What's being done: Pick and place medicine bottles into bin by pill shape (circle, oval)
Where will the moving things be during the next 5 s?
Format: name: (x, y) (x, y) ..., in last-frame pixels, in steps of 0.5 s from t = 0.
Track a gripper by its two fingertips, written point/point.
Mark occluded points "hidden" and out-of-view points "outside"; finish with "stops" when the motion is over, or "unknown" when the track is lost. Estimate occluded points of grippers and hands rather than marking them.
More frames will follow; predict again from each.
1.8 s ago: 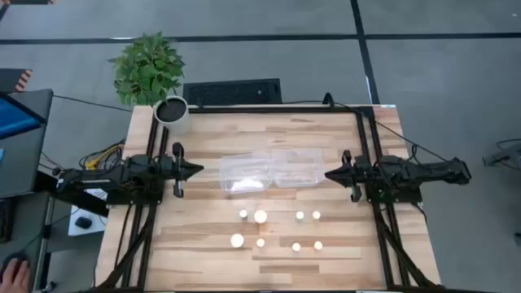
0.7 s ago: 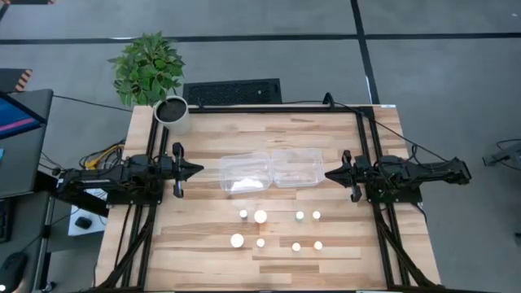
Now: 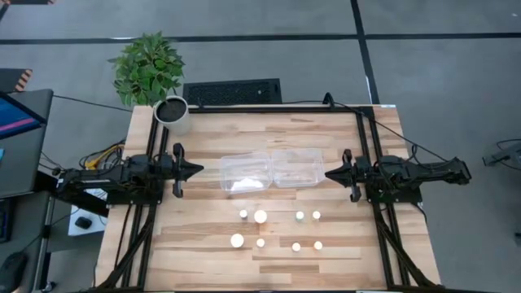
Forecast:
small white-capped medicine bottle: (316, 216) (316, 216) (316, 216) (316, 216) (316, 216) (316, 216) (316, 215) (317, 214) (318, 214) (318, 209) (315, 197)
robot's left gripper: (204, 169)/(204, 169) (203, 165)/(203, 165) (199, 157)/(199, 158) (198, 158)/(192, 167) (208, 163)/(202, 175) (213, 168)/(207, 181) stops
robot's right gripper: (325, 176)/(324, 174) (325, 175)/(325, 173) (329, 171)/(328, 167) (331, 176)/(329, 163) (323, 199)/(321, 188) (320, 211)/(320, 200) (316, 218)/(317, 205) (314, 220)/(314, 207) (314, 218)/(314, 208) (314, 215)/(315, 209) (310, 197)/(311, 190)

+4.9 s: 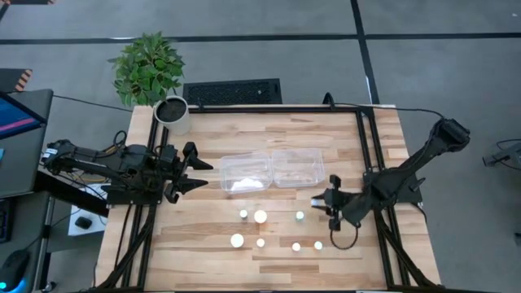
small white-capped medicine bottle: (317, 203) (307, 175) (297, 163) (291, 162) hidden hidden (282, 166) stops
robot's left gripper: (213, 168)/(208, 182) (203, 165)/(198, 179) (196, 160)/(192, 173) stops
robot's right gripper: (311, 205)/(312, 198) (302, 170)/(303, 164) (288, 164)/(290, 158) (280, 167)/(282, 161) (279, 168)/(281, 163) (280, 170)/(282, 162) (283, 167)/(285, 156) (310, 195)/(310, 185) (305, 213)/(306, 202) (298, 221)/(299, 207) (296, 220)/(297, 208)

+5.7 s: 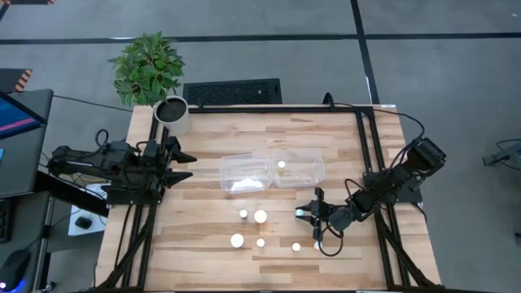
green medicine bottle: (300, 214) (298, 194) (300, 170) (296, 165) stops
robot's right gripper: (296, 216)/(296, 210) (293, 195)/(294, 188) (294, 171)/(297, 165) (290, 167)/(292, 161) (288, 166)/(291, 160) (287, 168)/(290, 160) (289, 168)/(292, 157) (312, 216)/(310, 204) (322, 240)/(320, 229) (316, 249)/(314, 238) (313, 251)/(312, 240)

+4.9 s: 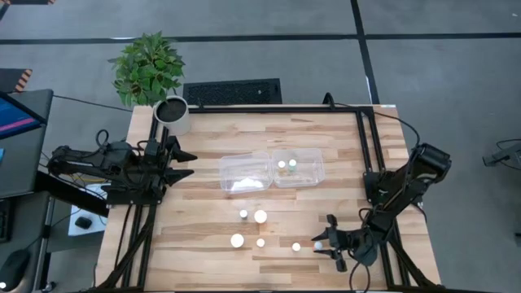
orange medicine bottle: (317, 246) (317, 244) (315, 229) (311, 194) (311, 171) (310, 166) (309, 162) (307, 163) stops
robot's right gripper: (313, 252)/(312, 241) (313, 249)/(312, 241) (308, 239)/(307, 232) (305, 187)/(307, 181) (302, 171)/(305, 165) (303, 165)/(306, 160) (302, 162)/(305, 156) (299, 163)/(302, 158) stops

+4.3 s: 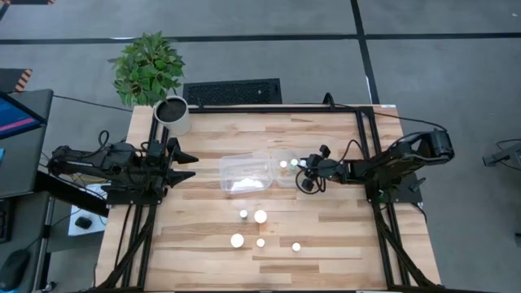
robot's right gripper: (297, 165)/(300, 159) (296, 166)/(301, 158) (296, 165)/(301, 155) (301, 190)/(301, 177) (294, 226)/(292, 213) (297, 248)/(294, 235) (296, 254)/(293, 241) stops

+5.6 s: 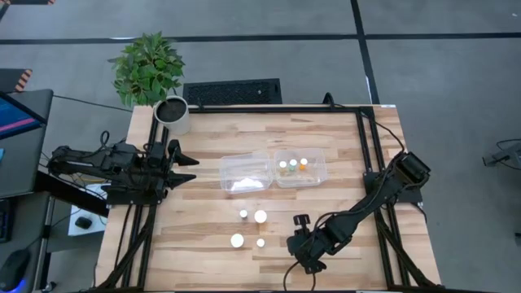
robot's right gripper: (295, 251)/(294, 243) (295, 240)/(294, 232) (293, 190)/(292, 182) (292, 180)/(292, 173) (296, 180)/(296, 173) (293, 178)/(294, 171) (293, 179)/(293, 172) (293, 180)/(293, 173) (293, 181)/(293, 172) (295, 180)/(295, 169) (282, 191)/(280, 178)

